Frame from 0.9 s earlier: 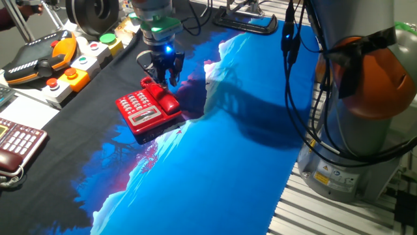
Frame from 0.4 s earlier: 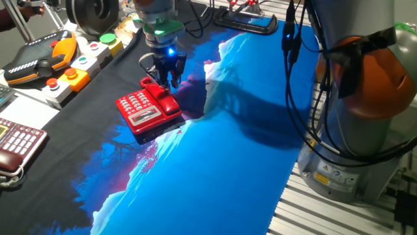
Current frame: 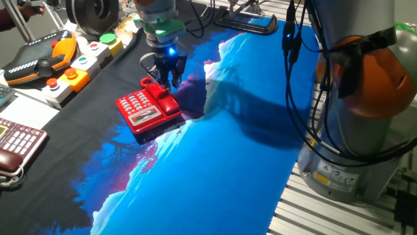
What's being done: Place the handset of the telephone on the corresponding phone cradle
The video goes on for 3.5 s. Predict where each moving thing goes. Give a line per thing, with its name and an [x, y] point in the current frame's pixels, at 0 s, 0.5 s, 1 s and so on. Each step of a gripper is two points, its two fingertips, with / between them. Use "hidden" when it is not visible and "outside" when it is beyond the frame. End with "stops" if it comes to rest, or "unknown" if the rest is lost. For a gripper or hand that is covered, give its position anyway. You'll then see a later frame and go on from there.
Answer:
gripper: [169, 89]/[174, 86] [169, 87]/[174, 84] [171, 79]/[171, 79] [170, 75]/[170, 75] [170, 65]/[170, 65] [169, 63]/[169, 63] stops

